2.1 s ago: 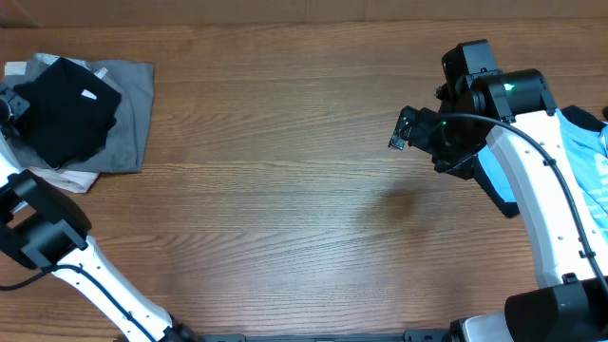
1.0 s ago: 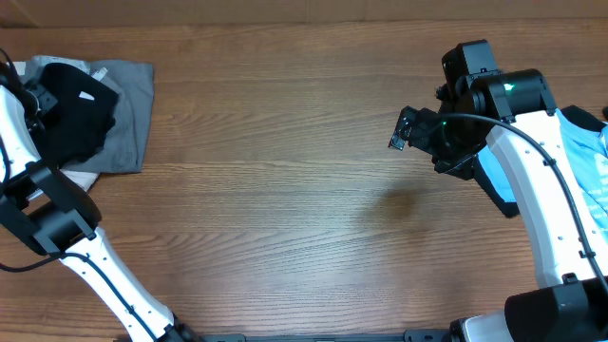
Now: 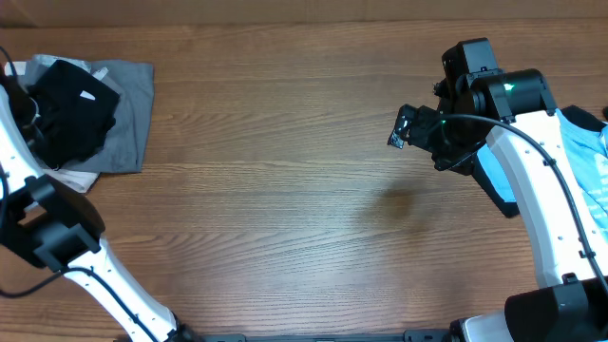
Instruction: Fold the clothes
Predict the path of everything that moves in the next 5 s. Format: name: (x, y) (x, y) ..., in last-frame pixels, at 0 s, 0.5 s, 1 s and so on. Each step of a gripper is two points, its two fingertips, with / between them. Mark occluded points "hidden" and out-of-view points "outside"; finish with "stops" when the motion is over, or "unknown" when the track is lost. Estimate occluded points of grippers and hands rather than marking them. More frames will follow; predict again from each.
robot's left gripper: (60, 140)/(60, 140) (79, 167)/(79, 167) (36, 144)/(58, 122) (29, 120)/(65, 77) (68, 126)/(122, 92) (99, 207)/(165, 186) (126, 208)/(182, 186) (148, 201)/(198, 177) (152, 198)/(203, 177) (137, 197)/(191, 177) (141, 194)/(194, 175)
robot's right gripper: (390, 145)/(436, 162) (390, 146)/(436, 163) (388, 138)/(434, 155) (384, 123)/(429, 141) (398, 132)/(448, 145) (414, 145)/(470, 156) (399, 147)/(448, 158) (391, 142)/(440, 153) (395, 138)/(444, 147) (398, 130)/(449, 138) (398, 122)/(448, 130)

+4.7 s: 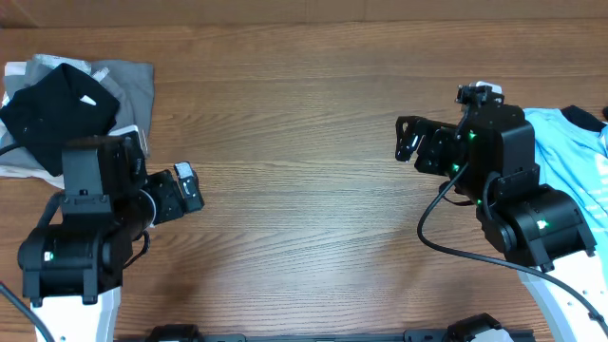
robot's left gripper: (138, 196)/(192, 176) (144, 193)/(196, 174) (150, 192)/(201, 173) (157, 194)/(206, 175) (158, 194)/(207, 176) (158, 194)/(207, 176) (158, 194)/(207, 176) (158, 194)/(207, 176) (158, 194)/(207, 176) (164, 151)/(214, 139) (171, 173)/(221, 169)
robot's right gripper: (398, 124)/(448, 132) (399, 131)/(450, 139) (408, 137)/(460, 145) (441, 166)/(487, 177) (439, 183)/(481, 190) (441, 189)/(484, 193) (436, 192)/(483, 193) stops

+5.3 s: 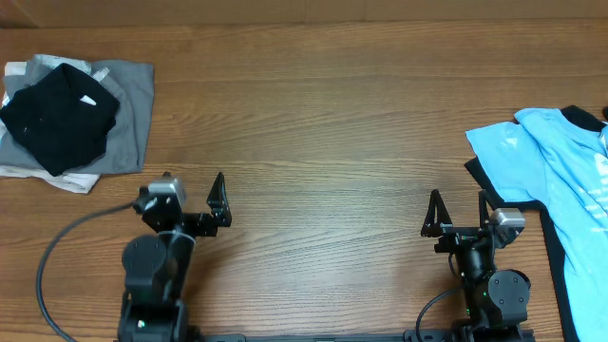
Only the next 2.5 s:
robot's left gripper: (168, 177)/(217, 174) (162, 189)/(211, 189) (157, 204)/(205, 198) (159, 202)/(209, 200) stops

